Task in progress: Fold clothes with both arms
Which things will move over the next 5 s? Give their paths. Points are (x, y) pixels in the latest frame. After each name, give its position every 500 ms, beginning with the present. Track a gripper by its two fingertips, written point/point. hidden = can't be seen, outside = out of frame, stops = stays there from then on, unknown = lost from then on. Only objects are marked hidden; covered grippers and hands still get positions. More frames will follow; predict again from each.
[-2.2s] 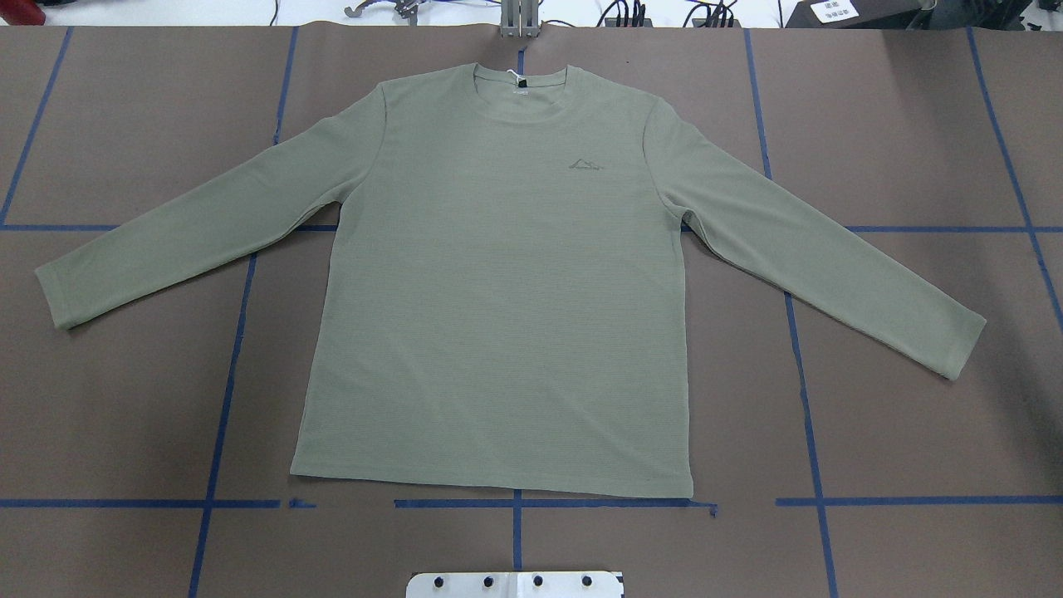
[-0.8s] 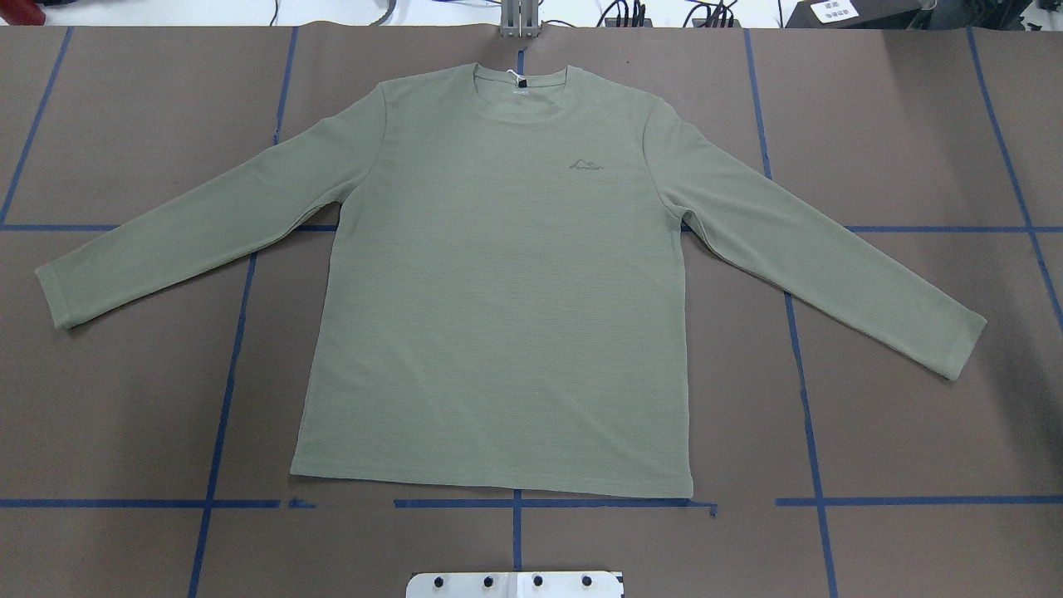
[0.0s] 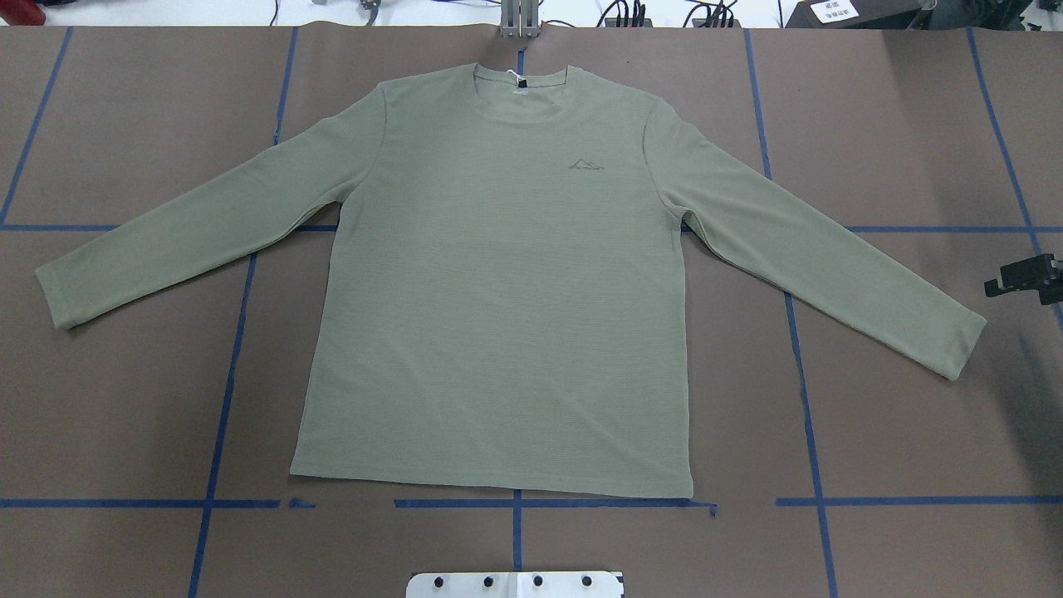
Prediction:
green long-sleeve shirt: (508, 279) (508, 279) (508, 279) (508, 279) (508, 279) (508, 279) (508, 279) (507, 279) (507, 279) (497, 279) (473, 279)
robot's right gripper: (988, 289)/(1039, 296) (986, 294)/(1033, 302) (965, 294)/(1011, 303) (954, 298)/(996, 305) (959, 308)/(998, 315) (959, 312)/(993, 318) (962, 315)/(991, 320) (972, 320)/(981, 322) (965, 316)/(966, 316) (862, 275)/(864, 275) (629, 195)/(630, 196)

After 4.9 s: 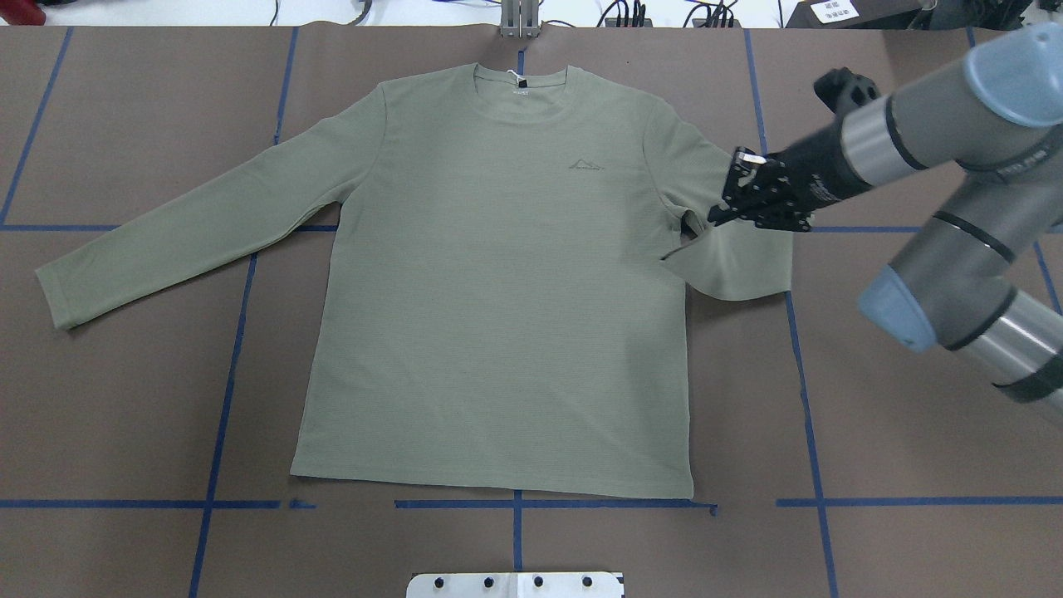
robot's left gripper: outside outside outside outside outside/(21, 220) outside/(37, 237) (7, 254)/(45, 258) (26, 265)/(62, 270) (33, 269)/(66, 274) (35, 272)/(62, 276) (50, 272)/(51, 272)
robot's right gripper: (700, 215)/(701, 216) (479, 188)/(481, 189) (362, 207)/(364, 208) (307, 203)/(347, 225) (374, 204)/(434, 240) (508, 210)/(565, 248) (567, 216)/(623, 255) (574, 219)/(630, 258) stops

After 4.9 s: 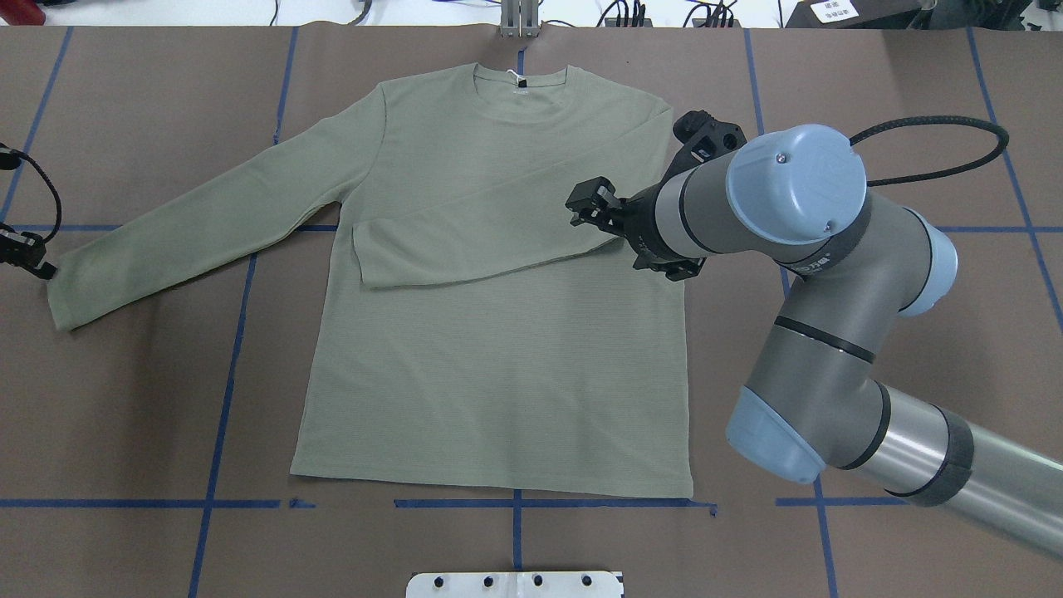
green long-sleeve shirt: (460, 279) (464, 279) (476, 280) (488, 282) (494, 283) (500, 285) stops
robot's left gripper: (46, 273)/(53, 274) (70, 261)/(71, 262) (168, 211)/(169, 211) (392, 198)/(393, 198) (563, 192)/(564, 192) (653, 216)/(654, 216) (620, 212)/(666, 196) (459, 211)/(508, 195) (361, 241)/(410, 231) (349, 248)/(398, 239) (349, 249)/(399, 238)
robot's right gripper: (577, 220)/(634, 259) (580, 219)/(637, 259) (622, 209)/(680, 246) (744, 211)/(806, 240) (797, 220)/(862, 243) (808, 224)/(874, 245) (800, 227)/(866, 250) (702, 306)/(761, 338) (640, 424)/(690, 459) (646, 453)/(694, 488) (652, 465)/(696, 498)

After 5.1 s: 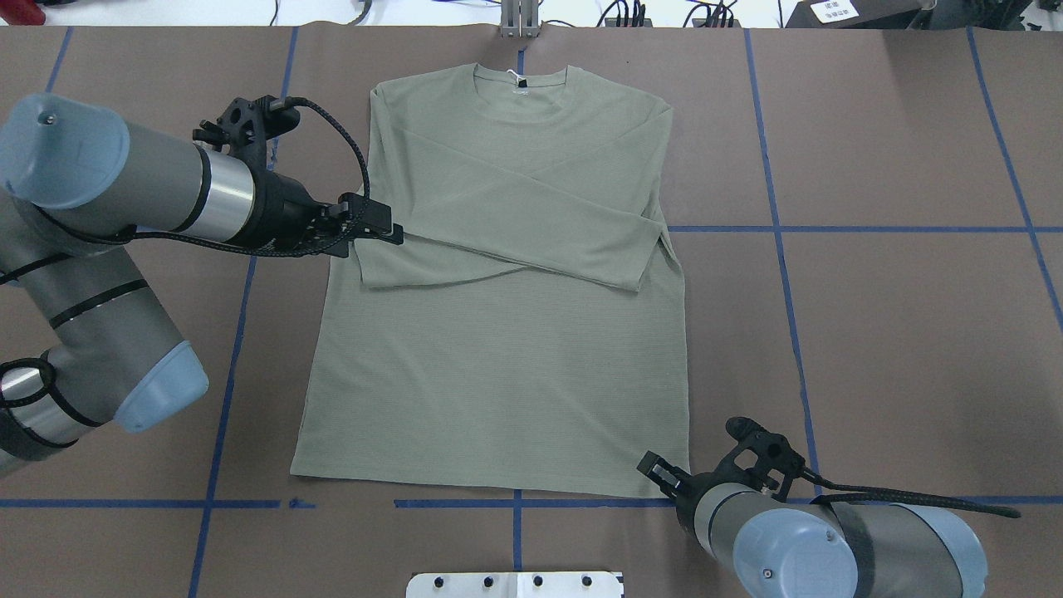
green long-sleeve shirt: (503, 286) (503, 286) (503, 286) (503, 286) (503, 286) (503, 286) (503, 286) (503, 286) (505, 290) (514, 311) (523, 330)
robot's left gripper: (350, 249)/(399, 238) (350, 250)/(400, 238) (329, 279)/(379, 259) (259, 388)/(312, 369) (262, 446)/(315, 429) (272, 451)/(320, 436) (275, 454)/(316, 442) (282, 467)/(318, 457) (304, 466)/(305, 465) (315, 504)/(317, 503) (327, 544)/(329, 544)
robot's right gripper: (653, 467)/(696, 499) (673, 483)/(681, 489) (677, 488)/(678, 489) (675, 494)/(677, 495) (675, 498)/(677, 500) (673, 500)/(675, 501) (674, 500)/(676, 501) (675, 500)/(677, 501) (676, 500)/(677, 501) (699, 502)/(700, 503) (739, 519)/(740, 520)

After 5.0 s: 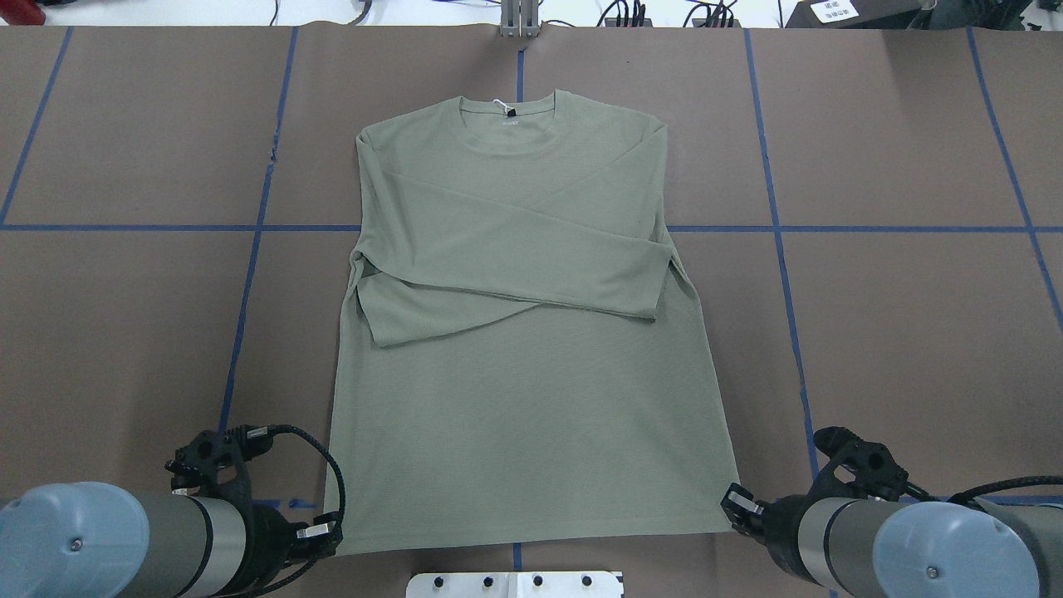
green long-sleeve shirt: (523, 331) (520, 313) (518, 281) (515, 248) (513, 219) (515, 215) stops
robot's left gripper: (327, 544)/(329, 543) (327, 495)/(329, 495) (334, 338)/(336, 337) (316, 221)/(318, 220) (323, 176)/(324, 175) (327, 161)/(328, 161) (334, 151)/(336, 151) (331, 143)/(335, 141) (315, 136)/(350, 126) (304, 155)/(354, 141) (297, 168)/(346, 154)
robot's right gripper: (739, 519)/(740, 520) (731, 444)/(732, 445) (694, 317)/(696, 318) (705, 210)/(706, 211) (684, 161)/(686, 162) (673, 145)/(674, 146) (670, 142)/(672, 143) (675, 142)/(677, 142) (661, 128)/(688, 143) (660, 168)/(713, 199) (665, 238)/(712, 277)

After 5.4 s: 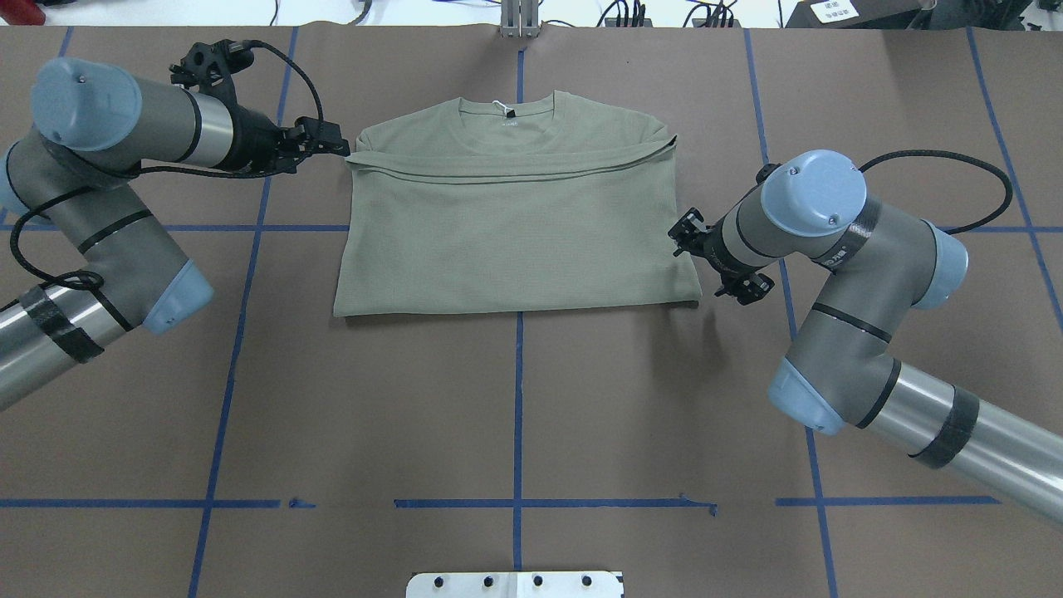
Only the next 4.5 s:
green long-sleeve shirt: (517, 209) (517, 209) (517, 209) (517, 209) (517, 209) (535, 228) (594, 303) (645, 396) (649, 403) (649, 404)
robot's left gripper: (298, 165)/(347, 151) (299, 163)/(348, 146) (297, 163)/(346, 146) (294, 163)/(344, 146) (294, 161)/(343, 144) (294, 160)/(344, 143) (289, 180)/(338, 160) (325, 229)/(374, 204) (346, 279)/(398, 254) (367, 336)/(420, 309)
robot's right gripper: (679, 253)/(717, 289) (676, 266)/(711, 302) (672, 278)/(700, 307) (682, 279)/(699, 297) (690, 286)/(693, 288) (709, 311)/(710, 312) (740, 453)/(741, 454) outside (751, 587)/outside (697, 364)/(754, 412)

